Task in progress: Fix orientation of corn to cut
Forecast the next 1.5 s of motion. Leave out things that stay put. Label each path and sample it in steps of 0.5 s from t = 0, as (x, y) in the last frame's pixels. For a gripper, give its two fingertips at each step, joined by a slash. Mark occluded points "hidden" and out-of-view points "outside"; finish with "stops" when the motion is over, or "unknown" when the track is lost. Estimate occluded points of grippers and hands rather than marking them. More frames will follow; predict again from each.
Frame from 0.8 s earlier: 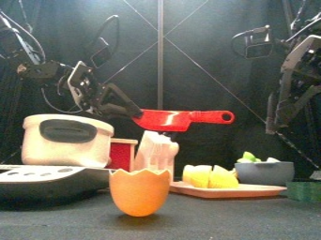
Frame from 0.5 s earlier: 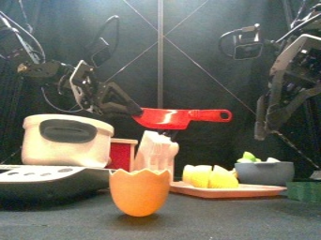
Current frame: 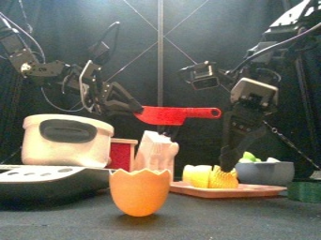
red toy knife: (176, 115) (175, 114) (173, 111) (171, 110)
yellow toy corn: (210, 177) (211, 177) (217, 171) (223, 171)
right gripper: (225, 172)/(229, 167) (215, 183)/(222, 175) (213, 179)/(224, 172) (214, 178)/(237, 174)

